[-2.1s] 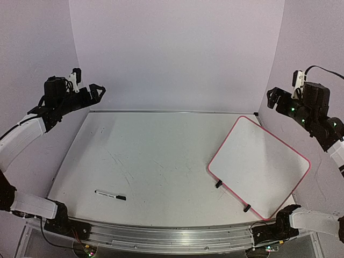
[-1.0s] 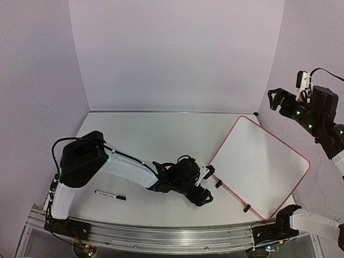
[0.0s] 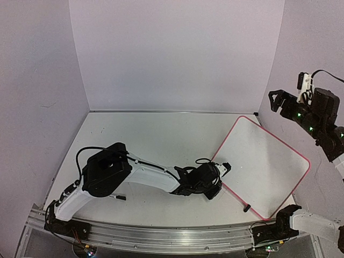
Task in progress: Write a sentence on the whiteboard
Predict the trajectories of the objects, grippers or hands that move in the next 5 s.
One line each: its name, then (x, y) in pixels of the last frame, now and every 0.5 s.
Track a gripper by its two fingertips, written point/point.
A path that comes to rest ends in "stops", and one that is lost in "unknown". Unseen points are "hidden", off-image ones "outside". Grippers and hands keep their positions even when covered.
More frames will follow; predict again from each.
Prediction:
red-framed whiteboard: (257, 167) (255, 166) (223, 152) (179, 136) (160, 132) (160, 132) (165, 131) (167, 131) stops
left gripper: (219, 183)/(221, 187) (217, 182)/(218, 187) (188, 175)/(190, 178) (153, 165)/(155, 167) (140, 163)/(142, 166) (141, 163)/(144, 166) (148, 163)/(150, 166) (156, 168)/(159, 171) (157, 169)/(160, 174) (133, 168)/(133, 172) (97, 186)/(98, 190)
right gripper: (270, 92)/(269, 95) (267, 94)/(266, 96) (257, 98)/(256, 100) (233, 111)/(232, 114) (208, 121)/(208, 124) (196, 132)/(196, 135) (187, 148)/(187, 151) (186, 154)/(186, 157) (187, 155)/(187, 158) (186, 155)/(186, 158) (183, 153)/(184, 155)

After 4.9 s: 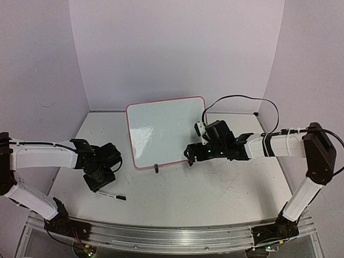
white marker pen: (109, 195) (109, 195) (108, 196) (114, 188) (141, 156) (164, 154) (165, 155) (172, 145) (175, 135) (174, 133) (173, 142)
black marker cap: (121, 198) (121, 198) (119, 200) (120, 198) (138, 172) (156, 170) (158, 170) (163, 159) (163, 149) (161, 146) (158, 151)
left gripper: (97, 185)/(98, 189) (97, 189)/(96, 193) (98, 191)/(96, 195) (110, 179)/(108, 181) (145, 142)/(145, 145) (173, 142)/(172, 145) (172, 142)/(172, 145) (166, 142)/(165, 146) (166, 147)/(166, 151) (167, 153)/(166, 157) (163, 158)/(162, 162)
right gripper: (184, 152)/(184, 155) (182, 154)/(182, 157) (179, 156)/(180, 159) (174, 157)/(175, 160) (163, 157)/(163, 159) (159, 155)/(160, 158) (163, 152)/(163, 154) (170, 140)/(170, 143) (173, 132)/(173, 135) (174, 130)/(175, 133) (179, 137)/(180, 140)

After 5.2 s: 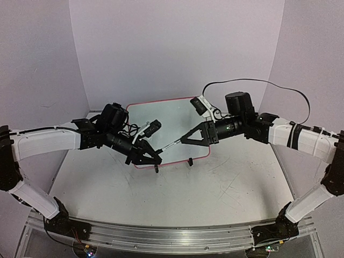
white marker pen: (172, 145) (174, 149) (174, 151) (174, 152) (174, 153) (180, 148) (179, 148) (185, 144) (200, 136) (209, 127) (206, 124)
black marker cap: (157, 153) (158, 157) (158, 159) (158, 159) (158, 159) (165, 153) (164, 153) (159, 151) (146, 147) (128, 138) hidden
left gripper: (162, 159)/(160, 163) (162, 164)/(161, 168) (162, 166)/(160, 170) (162, 166)/(160, 170) (161, 163)/(160, 171) (158, 156)/(158, 163) (162, 154)/(161, 160) (159, 152)/(159, 156) (146, 147)/(147, 151) (118, 146)/(118, 150) (97, 165)/(99, 166)
right gripper: (181, 139)/(181, 142) (172, 149)/(173, 152) (171, 149)/(172, 153) (171, 150)/(173, 154) (172, 151)/(173, 155) (179, 146)/(181, 150) (179, 146)/(180, 150) (185, 143)/(186, 147) (201, 135)/(201, 138) (209, 126)/(209, 130) (206, 124)/(206, 127)

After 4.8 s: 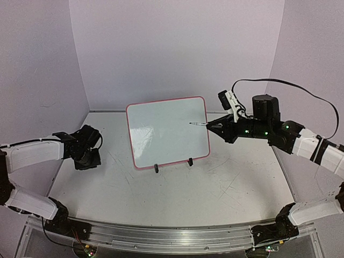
white marker pen: (206, 125) (206, 124) (206, 125) (206, 126) (204, 128) (199, 129) (187, 130) (150, 121) (143, 115) (142, 112) (141, 113)
left gripper: (96, 163)/(97, 165) (100, 167)/(102, 168) (100, 167)/(103, 168) (99, 167)/(104, 168) (103, 161)/(107, 162) (111, 142)/(114, 144) (112, 127)/(113, 130) (116, 125)/(116, 127) (128, 126)/(128, 128) (131, 124)/(131, 127) (132, 125)/(132, 127)
right gripper: (206, 124)/(206, 127) (206, 124)/(206, 127) (206, 124)/(206, 127) (206, 125)/(206, 128) (204, 127)/(204, 131) (199, 128)/(199, 131) (187, 129)/(187, 132) (151, 119)/(150, 123) (143, 113)/(143, 117) (142, 111)/(141, 113) (141, 111)/(140, 114)

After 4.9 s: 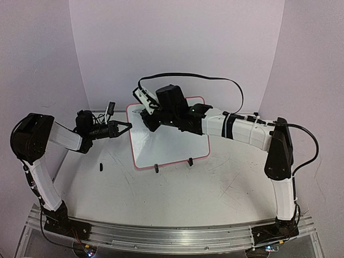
white marker pen: (141, 113) (140, 111) (140, 111) (139, 113) (139, 114) (140, 121) (141, 118) (139, 110) (139, 110) (139, 113) (141, 114)
right gripper: (141, 111)/(140, 114) (140, 110)/(139, 113) (140, 110)/(139, 113) (139, 112)/(138, 115) (139, 113)/(138, 116) (140, 120)/(139, 123) (141, 117)/(140, 120) (140, 109)/(139, 112) (139, 109)/(138, 111) (139, 112)/(138, 115) (141, 114)/(140, 116)

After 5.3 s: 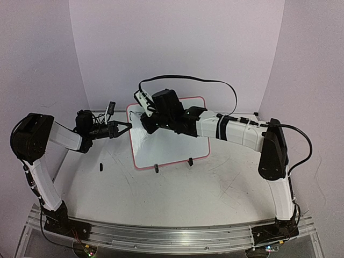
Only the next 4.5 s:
white marker pen: (141, 115) (144, 117) (144, 119) (142, 122) (142, 124) (144, 122) (147, 113) (148, 111) (147, 114) (146, 116)
right gripper: (142, 114)/(141, 117) (144, 117)/(143, 119) (144, 119)/(143, 122) (143, 121)/(141, 124) (142, 122)/(141, 125) (144, 120)/(143, 123) (148, 111)/(147, 114) (148, 110)/(147, 113) (147, 113)/(146, 116) (146, 115)/(145, 119)

